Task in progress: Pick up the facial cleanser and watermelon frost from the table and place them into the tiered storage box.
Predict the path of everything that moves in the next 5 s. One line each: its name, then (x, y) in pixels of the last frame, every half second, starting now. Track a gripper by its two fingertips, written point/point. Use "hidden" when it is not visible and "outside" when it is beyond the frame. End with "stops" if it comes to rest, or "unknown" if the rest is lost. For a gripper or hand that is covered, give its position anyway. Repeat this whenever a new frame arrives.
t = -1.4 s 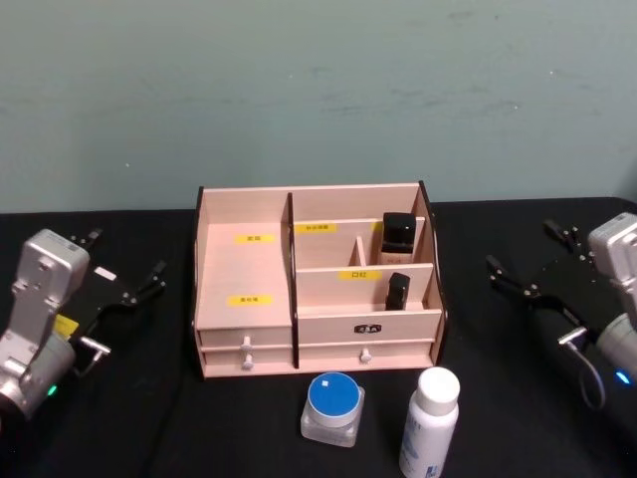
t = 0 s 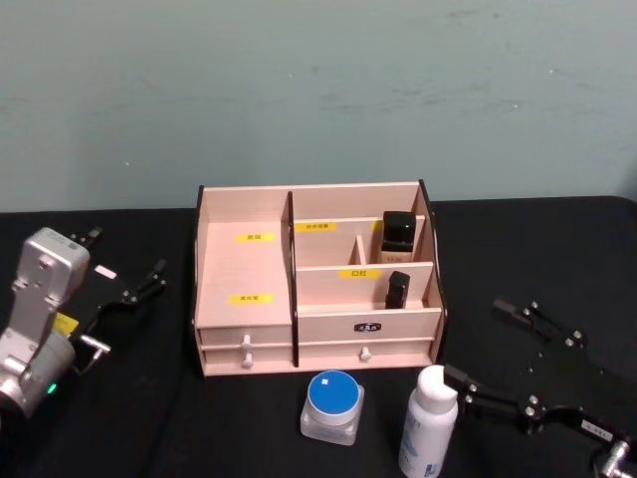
white facial cleanser bottle: (429, 425) (429, 425) (429, 425) (429, 425) (429, 425) (429, 425) (426, 423) (419, 417) (387, 306) (378, 214) (359, 203)
robot's right gripper: (453, 370)/(501, 307) (448, 400)/(492, 342) (433, 426)/(474, 371) (418, 432)/(456, 378) (401, 431)/(437, 376) (395, 429)/(430, 377) (402, 418)/(424, 385) (393, 407)/(415, 374) (361, 294)/(386, 261) (354, 200)/(381, 173) (331, 186)/(356, 161)

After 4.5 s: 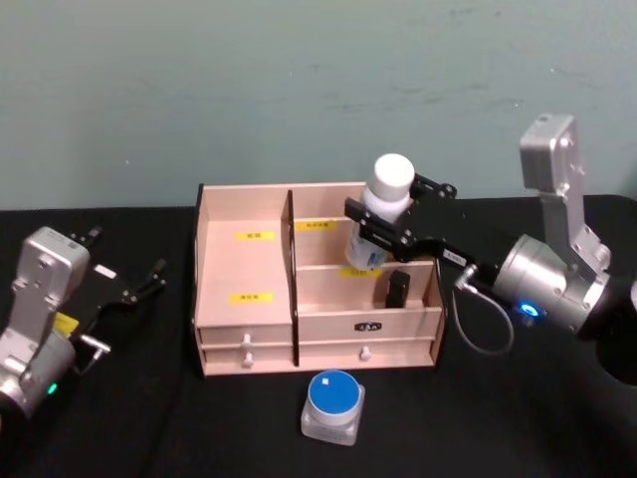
white facial cleanser bottle: (378, 214) (359, 203) (343, 201) (333, 213) (337, 228) (338, 238) stops
robot's right gripper: (354, 200)/(381, 173) (331, 186)/(356, 161) (315, 185)/(339, 161) (309, 202)/(333, 178) (313, 214)/(336, 191) (308, 219)/(345, 182) (319, 179)/(359, 130) (334, 262)/(370, 196) (339, 382)/(368, 319) (325, 423)/(353, 362) (325, 417)/(354, 360)

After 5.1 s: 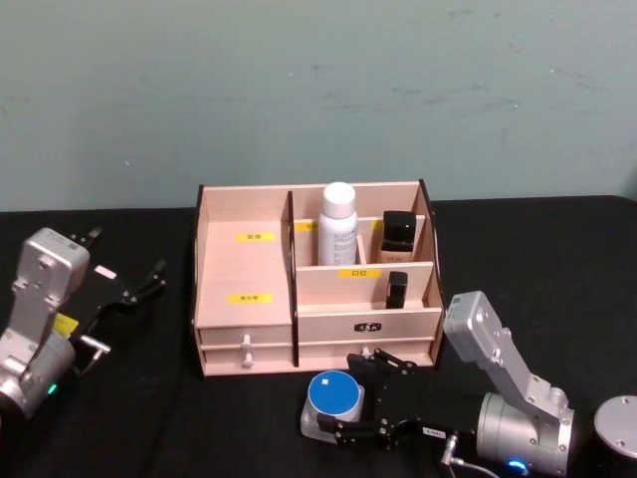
cream jar with blue lid: (332, 411) (332, 411) (332, 411) (332, 411) (320, 395) (308, 378) (273, 298) (254, 264) (248, 266) (247, 271) (246, 277)
robot's right gripper: (324, 416)/(353, 359) (310, 413)/(339, 358) (304, 415)/(332, 360) (305, 409)/(329, 364) (307, 406)/(328, 366) (288, 381)/(309, 338) (243, 286)/(268, 244) (224, 248)/(250, 211) (220, 259)/(246, 224) (219, 267)/(244, 234) (221, 270)/(246, 236)

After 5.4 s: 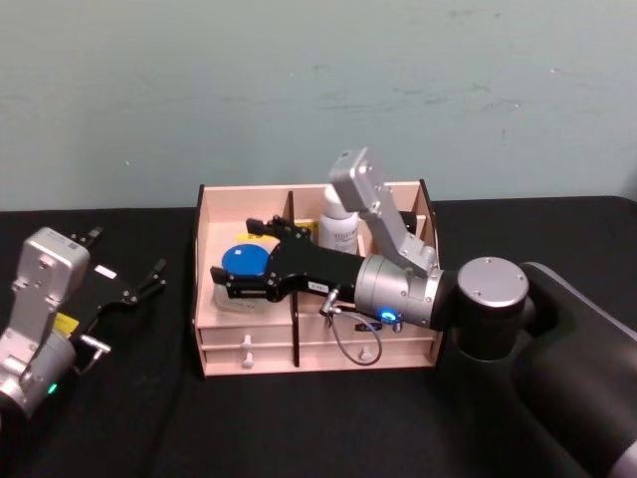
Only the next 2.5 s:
robot's right gripper: (217, 269)/(252, 222) (248, 196)/(292, 137) (425, 164)/(489, 120) (479, 220)/(542, 193) (476, 232)/(537, 205) (477, 230)/(538, 203)

